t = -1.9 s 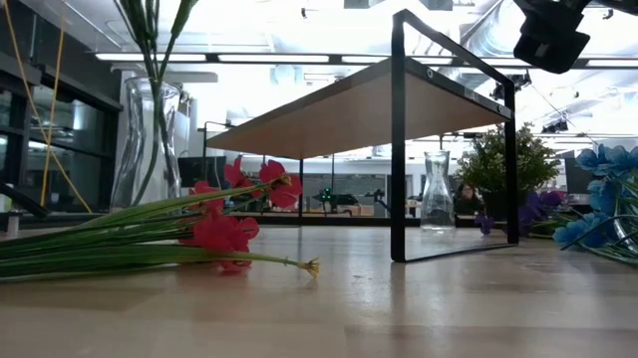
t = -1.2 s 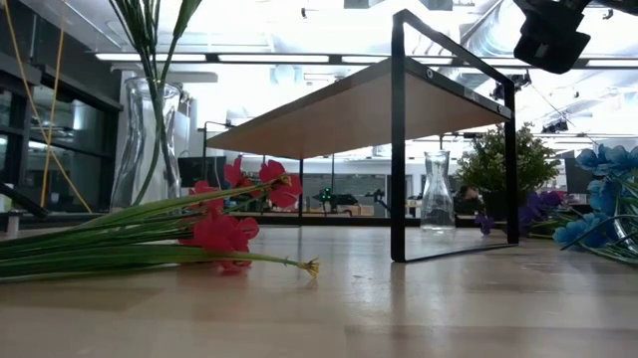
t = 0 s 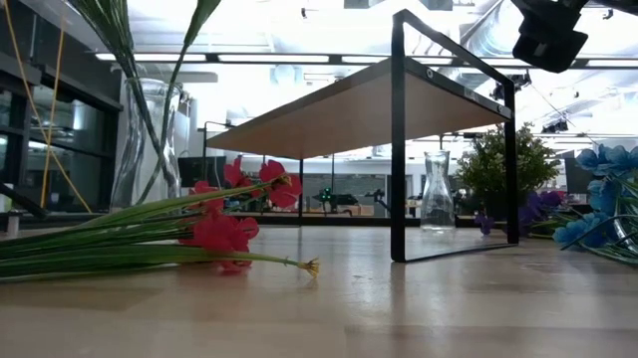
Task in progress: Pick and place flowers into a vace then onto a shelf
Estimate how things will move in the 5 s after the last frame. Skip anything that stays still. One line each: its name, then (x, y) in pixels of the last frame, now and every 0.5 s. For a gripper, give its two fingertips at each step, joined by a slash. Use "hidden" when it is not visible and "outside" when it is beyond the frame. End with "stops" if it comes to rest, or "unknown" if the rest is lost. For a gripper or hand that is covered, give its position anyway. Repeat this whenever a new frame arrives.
clear glass vase: (148, 157) (148, 157) (148, 157) (147, 157) (144, 157) (139, 158) stops
red flower bunch with green stems: (126, 50) (133, 51) (152, 53) (150, 54) (142, 55) (134, 55) (130, 56) (134, 56) (148, 56) (161, 55) (170, 54)
robot's left gripper: outside outside outside outside outside outside outside (227, 10)/outside (235, 10)/outside outside outside

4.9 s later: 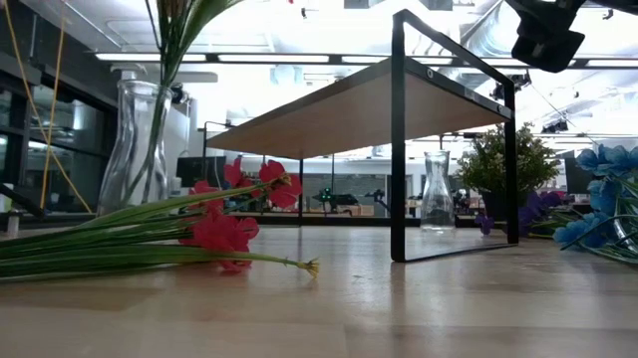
clear glass vase: (138, 158) (136, 158) (138, 158) (142, 159) (142, 159) (142, 159) (143, 159) (144, 158) (139, 153) (134, 147) (126, 148)
red flower bunch with green stems: (171, 54) (166, 54) (159, 53) (151, 52) (149, 52) (148, 52) (147, 52) (145, 52) (141, 52) (150, 54) (141, 55)
robot's right gripper: outside outside outside outside/(490, 12) outside/(490, 12) outside/(491, 10) outside/(495, 7) outside/(495, 7) outside/(497, 5) outside/(499, 1) outside

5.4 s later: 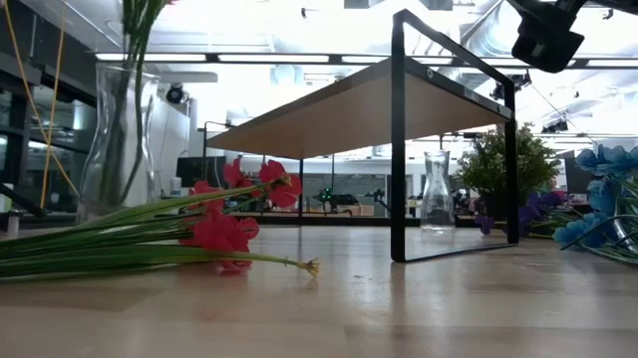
clear glass vase: (121, 149) (105, 157) stops
red flower bunch with green stems: (135, 56) (120, 54) (114, 52) (111, 50) (115, 49) (120, 48) (124, 48) (128, 48) (132, 46) stops

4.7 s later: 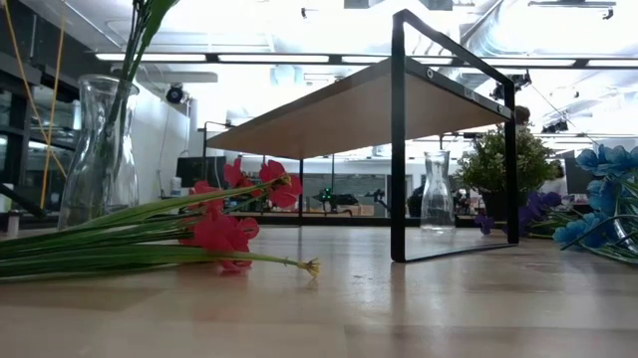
red flower bunch with green stems: (134, 46) (134, 46) (134, 46) (133, 43) (131, 42) (119, 42) (105, 43) (94, 45) (92, 48) (91, 50) (90, 54)

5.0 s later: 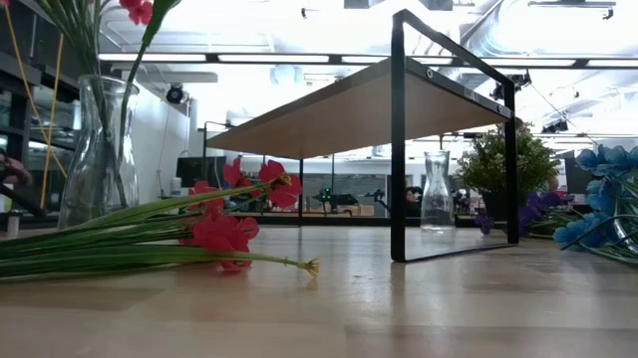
clear glass vase: (102, 159) (102, 159) (104, 159) (113, 159) stops
red flower bunch with green stems: (90, 54) (86, 54) (89, 55) (112, 60) (112, 60) (112, 60) (116, 60) (124, 60) (139, 60) (139, 59) (121, 54)
robot's left gripper: outside outside (194, 6)/outside (217, 28)/outside (217, 29)/outside (217, 29)/outside (218, 30)/outside (222, 29)/outside (218, 18)/outside outside outside

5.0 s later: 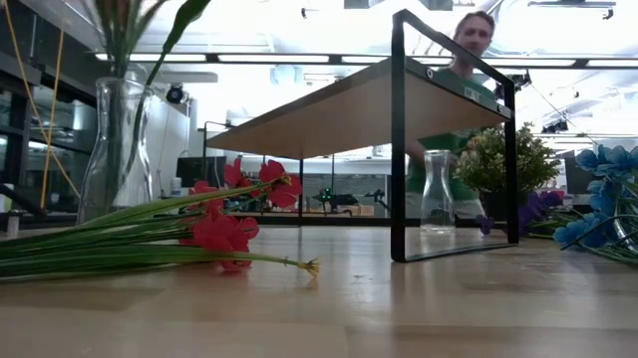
robot's right gripper: outside outside outside outside outside/(320, 16) outside/(310, 19) (316, 1)/(296, 16) outside/(289, 8) outside/(290, 3) outside/(290, 3) outside

